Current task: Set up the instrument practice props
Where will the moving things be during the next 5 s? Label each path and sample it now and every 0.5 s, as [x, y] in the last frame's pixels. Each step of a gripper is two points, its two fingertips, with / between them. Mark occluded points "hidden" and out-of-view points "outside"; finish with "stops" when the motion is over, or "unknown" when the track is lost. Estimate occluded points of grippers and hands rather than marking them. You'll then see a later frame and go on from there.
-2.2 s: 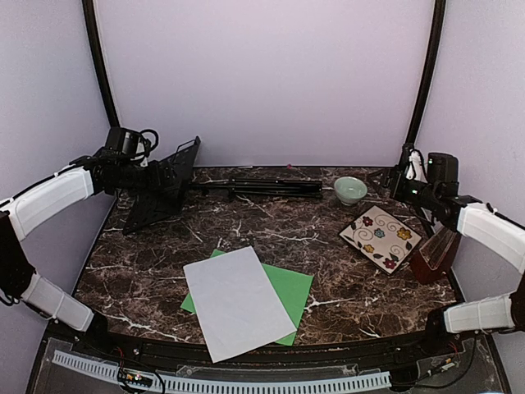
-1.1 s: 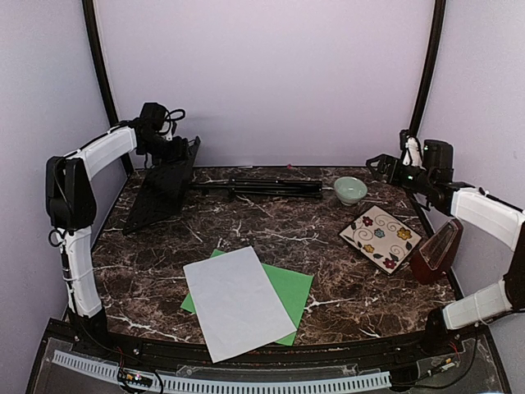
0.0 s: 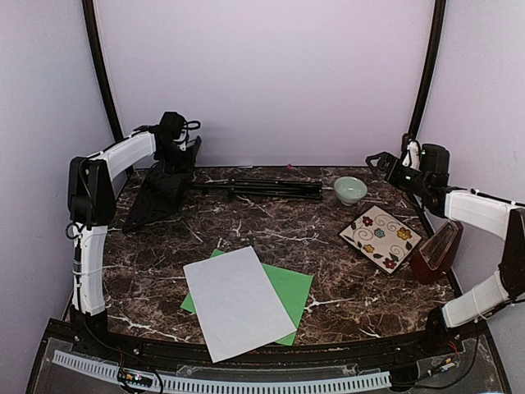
black music stand: [212, 187] [199, 173] [198, 153] [210, 117] [234, 103] [260, 115] [277, 127] [279, 141] stops
robot's left gripper: [189, 171]/[190, 171] [181, 163]/[181, 164] [181, 130]/[181, 130] [209, 93]/[210, 93] [216, 90]/[216, 90] [231, 95]/[231, 96] [229, 84]/[229, 84] [223, 90]/[223, 91] [226, 103]/[226, 103] [227, 105]/[227, 106] [229, 109]/[229, 109]
robot's right gripper: [368, 159]/[387, 170] [371, 155]/[390, 166] [375, 142]/[396, 148] [366, 124]/[388, 122] [339, 117]/[351, 114] [304, 120]/[302, 118] [288, 125]/[276, 125] [289, 131]/[272, 131] [290, 127]/[275, 127] [272, 129]/[263, 130] [262, 133]/[258, 134]

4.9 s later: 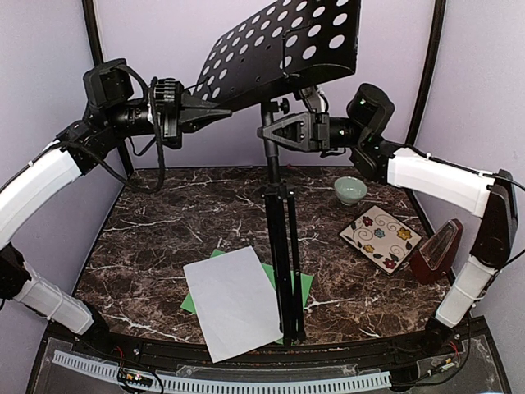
black music stand: [279, 140] [278, 139] [273, 132] [284, 120] [288, 111] [276, 105] [270, 100] [276, 96] [283, 94] [278, 96] [268, 100]
robot's left gripper: [229, 109]/[229, 109] [225, 88]/[228, 111] [154, 25]/[181, 69] [172, 73]/[194, 89] [218, 152]/[236, 163] [255, 175]/[271, 185] [259, 170]/[270, 175] [259, 162]/[270, 166] [257, 157]/[274, 163] [266, 159]/[274, 163] [258, 164]/[262, 167]
robot's right gripper: [263, 133]/[259, 134] [259, 137]/[256, 137] [275, 95]/[273, 97] [287, 81]/[288, 81] [294, 93]/[299, 93] [282, 97]/[287, 96] [278, 97]/[284, 95] [281, 96]/[287, 94] [285, 94]/[292, 93] [286, 93]/[293, 93] [275, 89]/[282, 88]

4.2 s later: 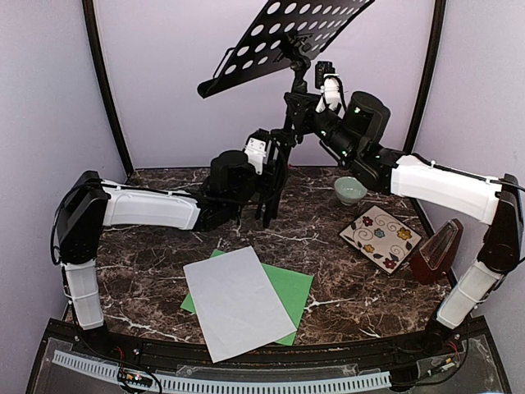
black music stand: [285, 93] [275, 97] [265, 102] [255, 107] [257, 109] [257, 115] [257, 116] [257, 116] [258, 116] [259, 120] [248, 104]
robot's left gripper: [260, 157]/[274, 162] [266, 159]/[272, 163] [255, 168]/[259, 172] [250, 168]/[254, 171] [250, 168]/[254, 171] [250, 169]/[255, 172] [238, 182]/[256, 200] [230, 184]/[239, 198] [244, 186]/[246, 193] [242, 191]/[243, 194] [227, 195]/[229, 198]
robot's right gripper: [286, 93]/[293, 93] [284, 92]/[291, 91] [271, 90]/[278, 89] [259, 91]/[265, 89] [257, 79]/[282, 73] [287, 105]/[314, 99] [285, 179]/[310, 176] [275, 213]/[296, 207] [272, 219]/[287, 214] [278, 218]/[284, 215] [278, 209]/[281, 207]

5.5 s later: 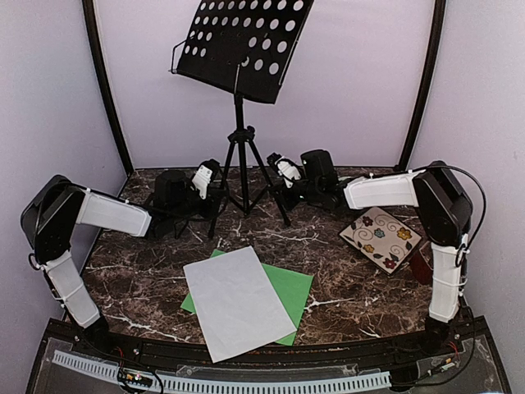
black music stand: [243, 93] [249, 91] [256, 90] [258, 91] [258, 92] [265, 94] [265, 94] [266, 94] [267, 94] [272, 95] [277, 97]
robot's left gripper: [222, 191]/[226, 194] [228, 193]/[232, 195] [237, 191]/[242, 192] [244, 194]/[249, 195] [251, 195]/[256, 196] [254, 207]/[273, 212] [211, 183]/[231, 184] [204, 189]/[224, 189] [202, 186]/[222, 186] [215, 191]/[230, 200] [241, 192]/[249, 206]
robot's right gripper: [273, 190]/[275, 187] [281, 186]/[283, 184] [285, 178]/[287, 176] [288, 178]/[298, 170] [297, 154]/[319, 144] [288, 175]/[310, 168] [265, 190]/[290, 190] [251, 193]/[274, 193] [264, 195]/[270, 194] [277, 199]/[281, 198] [282, 200]/[286, 199]

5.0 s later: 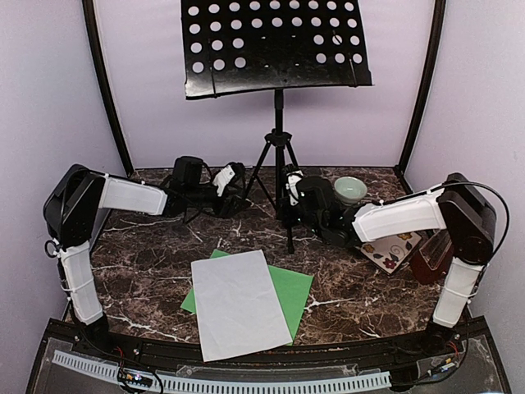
black music stand: [277, 97] [273, 98] [269, 97] [251, 96] [247, 98] [245, 94] [254, 98] stops
robot's left gripper: [241, 191]/[249, 205] [248, 181]/[254, 194] [251, 188]/[252, 190] [226, 194]/[227, 197] [222, 197]/[223, 200] [222, 197]/[224, 199] [227, 194]/[229, 197] [227, 187]/[232, 194] [195, 184]/[211, 189] [177, 249]/[192, 245] [173, 273]/[187, 263]
robot's right gripper: [283, 200]/[286, 199] [283, 200]/[287, 198] [284, 198]/[288, 197] [269, 199]/[273, 197] [267, 204]/[271, 203] [263, 203]/[267, 202] [266, 207]/[270, 206] [266, 209]/[274, 207] [263, 206]/[292, 200] [254, 255]/[277, 243] [246, 281]/[256, 274]

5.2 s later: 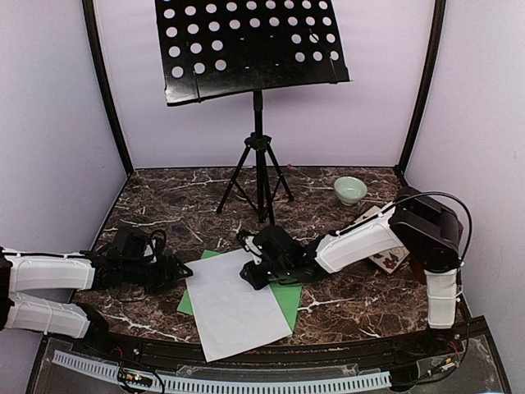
white paper sheet: [235, 304] [229, 297] [225, 292] [225, 294] [225, 296] [225, 297] [225, 294] [212, 281] [194, 264] [195, 255] [196, 250]
green paper sheet: [244, 292] [235, 287] stops
robot's left gripper: [177, 284]/[192, 273] [186, 278]/[199, 265] [191, 260]/[201, 248] [186, 266]/[194, 251] [184, 267]/[191, 252] [185, 277]/[193, 267] [188, 267]/[188, 266] [171, 230]/[172, 230] [158, 217]/[158, 216] [166, 207]/[166, 207] [170, 202]/[170, 201]
robot's right gripper: [242, 276]/[248, 272] [234, 270]/[239, 267] [232, 269]/[237, 266] [232, 269]/[237, 266] [232, 269]/[237, 266] [231, 269]/[237, 266] [233, 271]/[241, 265] [211, 242]/[238, 228] [167, 237]/[197, 217] [175, 242]/[201, 225] [176, 243]/[204, 223]

